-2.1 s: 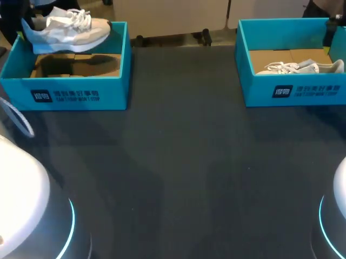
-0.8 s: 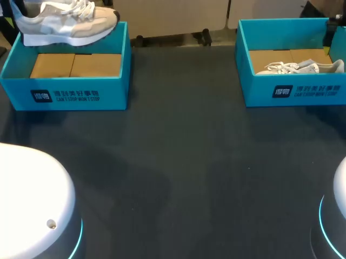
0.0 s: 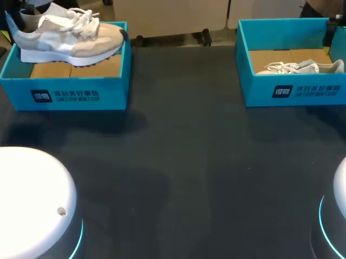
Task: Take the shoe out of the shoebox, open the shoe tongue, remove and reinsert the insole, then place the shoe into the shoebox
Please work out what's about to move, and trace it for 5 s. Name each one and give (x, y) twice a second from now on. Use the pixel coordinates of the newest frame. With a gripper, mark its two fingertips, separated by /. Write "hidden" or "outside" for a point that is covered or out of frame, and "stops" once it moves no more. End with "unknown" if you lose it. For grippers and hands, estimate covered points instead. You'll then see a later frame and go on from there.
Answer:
white and beige sneaker: (68, 38) (84, 66) (109, 96) (134, 125) (152, 139) (172, 156) (193, 169) (204, 175) (210, 176) stops
black insole with white logo: hidden hidden hidden (131, 131) (148, 143) (167, 159) (189, 172) (201, 177) (207, 179) stops
robot's left gripper: (19, 40)/(13, 40) (32, 63)/(26, 62) (45, 78)/(38, 77) (79, 114)/(73, 112) (91, 120)/(86, 118) (119, 140)/(114, 138) (143, 155)/(137, 153) (155, 164)/(150, 162) (162, 165)/(157, 163) (170, 166)/(151, 161) (172, 154)/(141, 150)

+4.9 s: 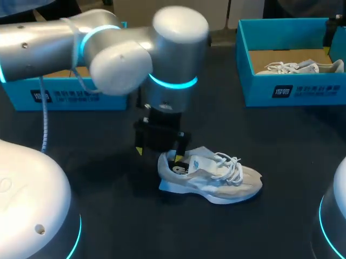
robot's left gripper: (174, 158)/(143, 153) (152, 140)/(118, 143) (139, 133)/(106, 141) (118, 132)/(86, 149) (111, 134)/(88, 157) (107, 146)/(93, 170) (107, 150)/(97, 175) (118, 149)/(110, 173) (129, 151)/(123, 174) (135, 152)/(130, 176) (145, 152)/(140, 176)

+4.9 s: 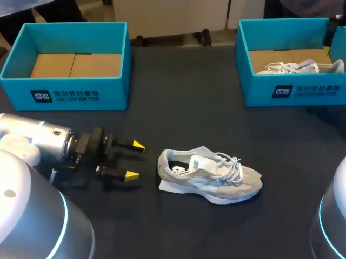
white and beige sneaker: (209, 176) (209, 176) (209, 176) (209, 176) (209, 176) (209, 176) (209, 176) (209, 175) (207, 172) (205, 170) (205, 169)
black insole with white logo: (207, 179) (207, 179) (207, 179) (207, 179) (207, 179) (207, 179) (207, 179) (207, 178) (205, 175) (204, 172) (203, 172)
robot's left gripper: (144, 151)/(139, 175) (150, 153)/(147, 176) (159, 157)/(156, 180) (164, 158)/(162, 181) (172, 160)/(169, 183) (179, 161)/(175, 185) (184, 163)/(181, 187) (188, 165)/(185, 186) (184, 163)/(183, 185) (183, 161)/(182, 182) (183, 161)/(182, 182)

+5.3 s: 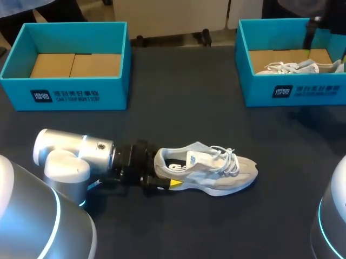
robot's right gripper: (308, 59)/(340, 63) (303, 65)/(334, 72) (273, 83)/(305, 89) (264, 93)/(297, 100) (240, 110)/(272, 119) (225, 121)/(258, 130) (198, 131)/(231, 135) (186, 135)/(218, 137) (180, 151)/(211, 150) (179, 161)/(209, 157) (186, 165)/(215, 159)

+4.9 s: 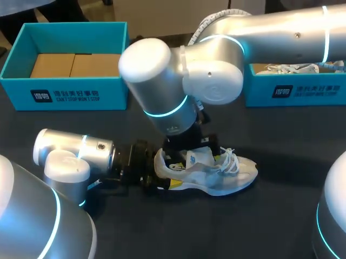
robot's right gripper: (185, 165)/(214, 159) (191, 164)/(220, 158) (203, 158)/(222, 157) (215, 155)/(216, 155) (235, 151)/(236, 151) (252, 158)/(253, 158) (244, 151)/(258, 156) (224, 123)/(257, 127) (204, 113)/(217, 109) (198, 117)/(198, 117) (192, 138)/(192, 138)

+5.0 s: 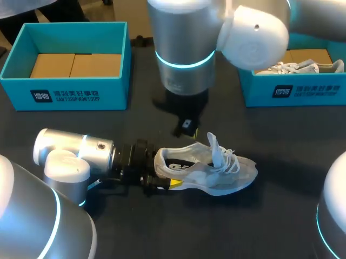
robot's right gripper: (192, 138)/(192, 138) (193, 137)/(193, 137) (186, 146)/(186, 146) (183, 154)/(183, 154) (186, 165)/(186, 165) (198, 163)/(198, 163) (201, 168)/(204, 159) (201, 173)/(204, 163) (201, 178)/(204, 172) (203, 170)/(204, 170) (207, 164)/(207, 164)

